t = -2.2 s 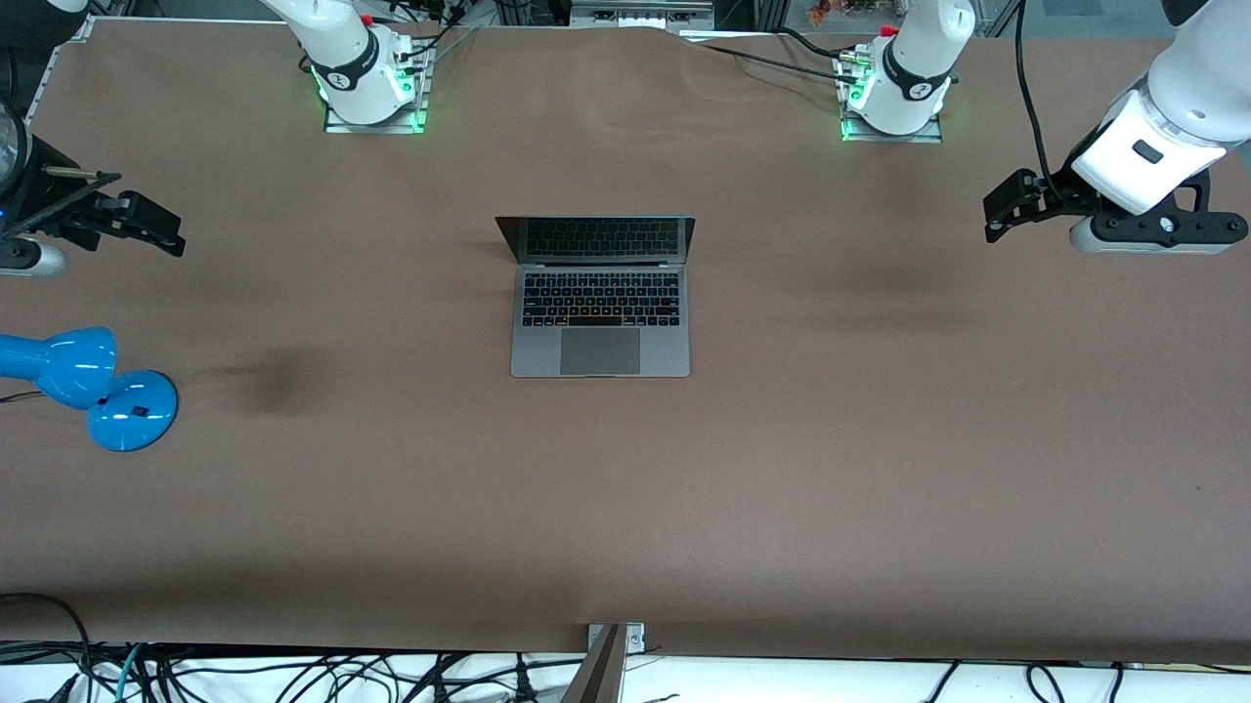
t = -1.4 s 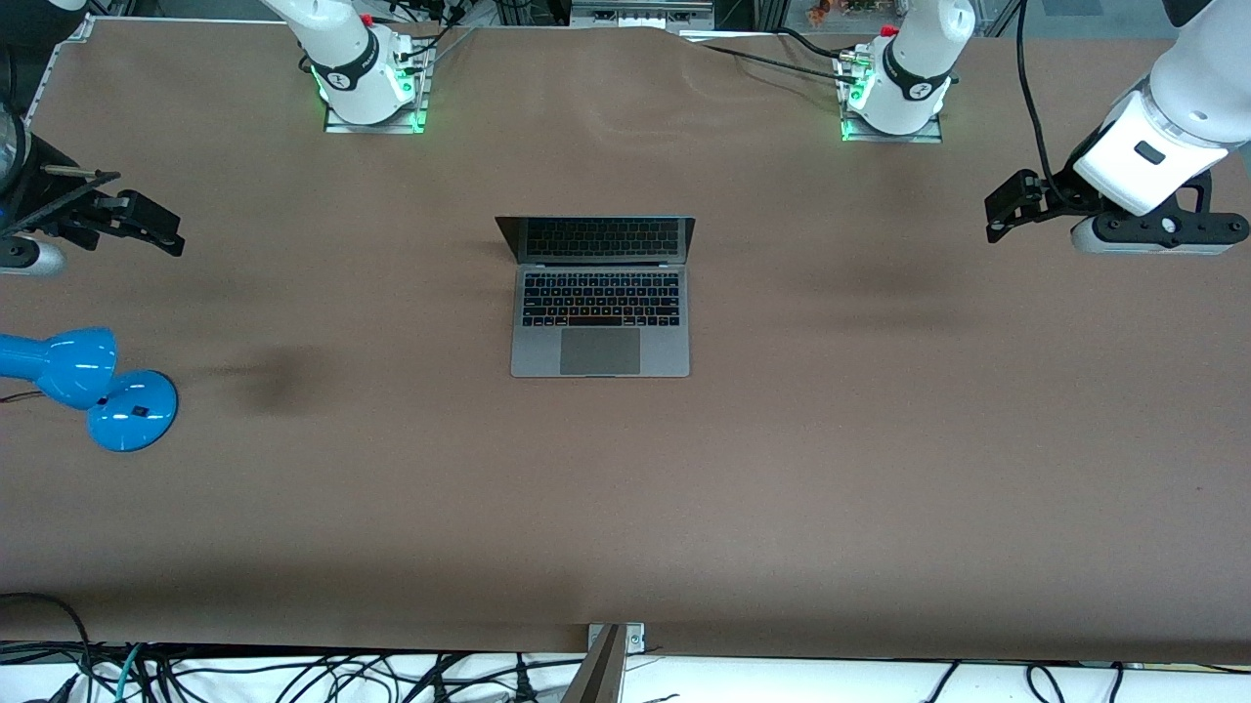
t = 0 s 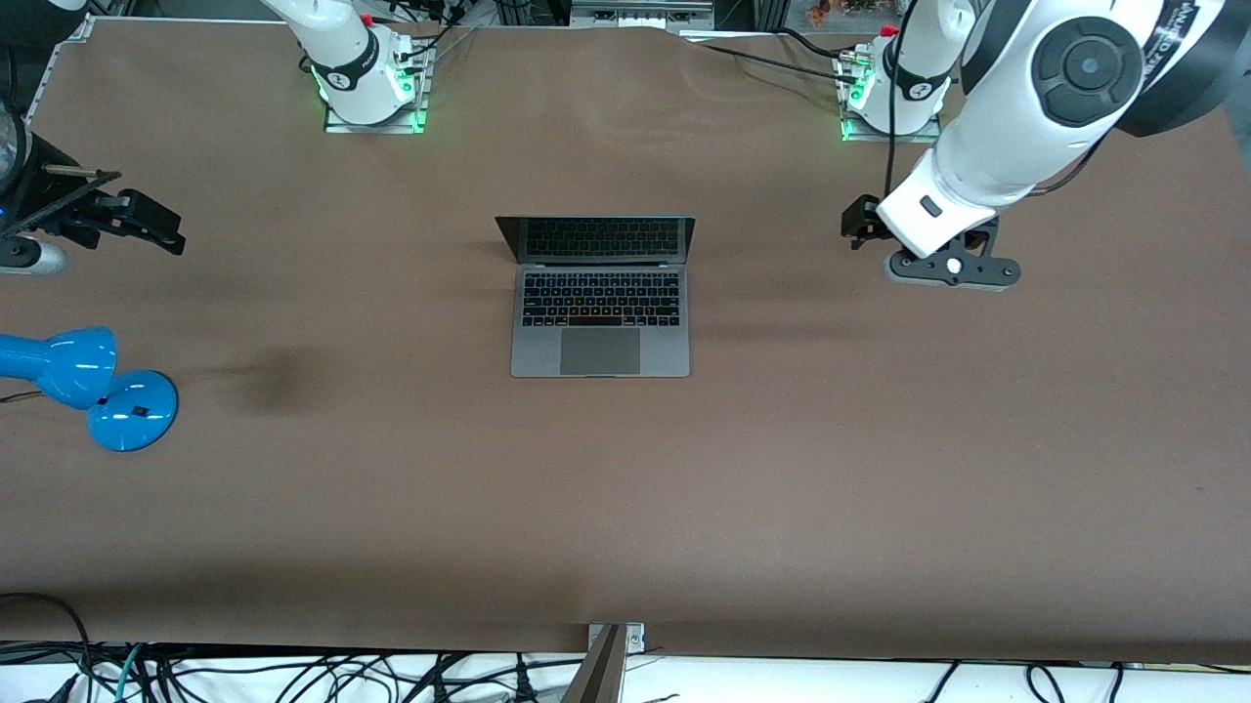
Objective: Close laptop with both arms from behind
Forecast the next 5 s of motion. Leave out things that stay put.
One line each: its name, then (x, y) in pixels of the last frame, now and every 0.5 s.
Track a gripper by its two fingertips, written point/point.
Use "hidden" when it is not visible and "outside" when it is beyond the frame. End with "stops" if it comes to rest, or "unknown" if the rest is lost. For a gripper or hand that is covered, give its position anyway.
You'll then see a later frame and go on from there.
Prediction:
robot's left gripper: (855, 244)/(926, 250) (782, 215)/(851, 216) (703, 176)/(767, 172) (655, 159)/(715, 149) (645, 140)/(673, 136) (657, 153)/(658, 153) (676, 188)/(676, 188) (673, 212)/(673, 212) (673, 233)/(674, 233) (675, 246)/(675, 246) (675, 246)/(675, 246)
robot's right gripper: (101, 243)/(180, 248) (102, 243)/(180, 248) (103, 242)/(181, 247) (103, 242)/(181, 247) (104, 242)/(183, 247) (144, 234)/(222, 234) (327, 209)/(393, 194) (469, 187)/(525, 176) (509, 177)/(521, 175) (524, 209)/(524, 209) (529, 256)/(530, 256)

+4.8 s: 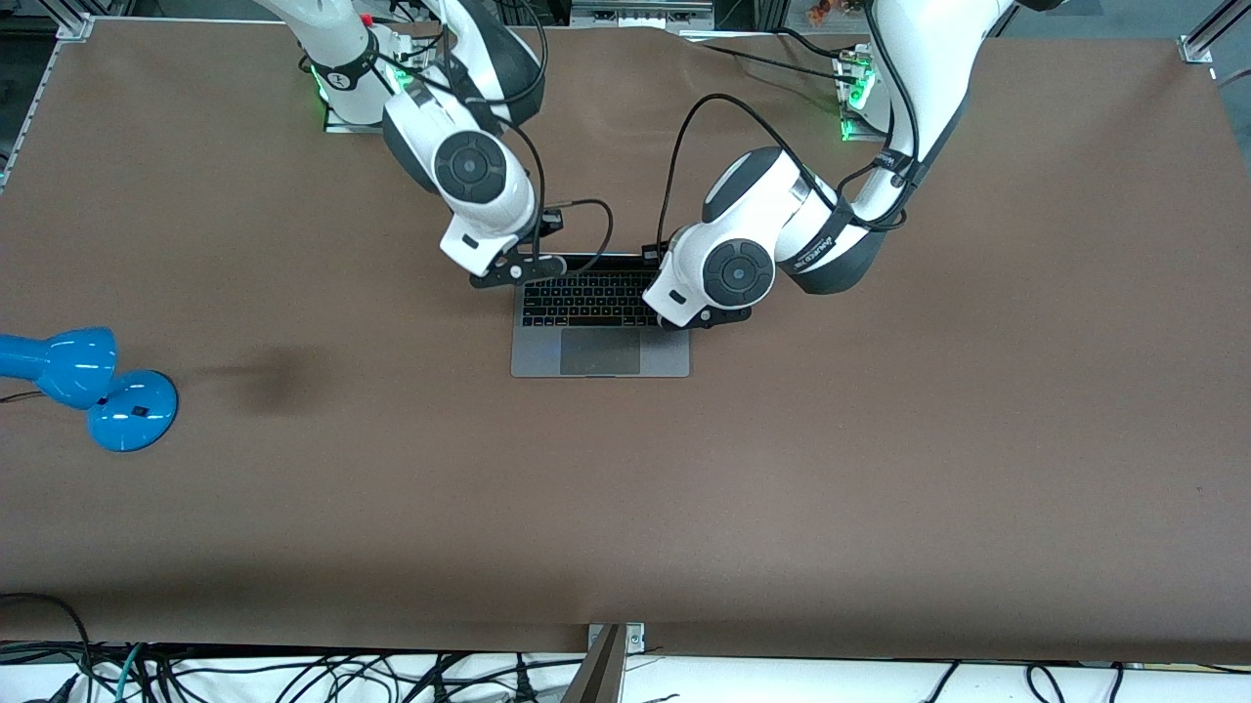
robot's left gripper: (675, 246)/(675, 246) (675, 250)/(676, 250) (674, 273)/(674, 273) (671, 303)/(672, 303) (677, 326)/(677, 326) (679, 340)/(679, 340) (674, 344)/(680, 342) (686, 342)/(730, 332) (764, 294)/(825, 287) (880, 244)/(949, 239) (969, 208)/(1044, 206)
robot's right gripper: (526, 239)/(526, 239) (532, 277)/(532, 277) (526, 300)/(526, 300) (522, 324)/(523, 324) (520, 343)/(521, 343) (521, 348)/(522, 348) (514, 371)/(534, 370) (453, 364)/(511, 363) (342, 349)/(407, 353) (187, 325)/(262, 336) (89, 220)/(171, 232)

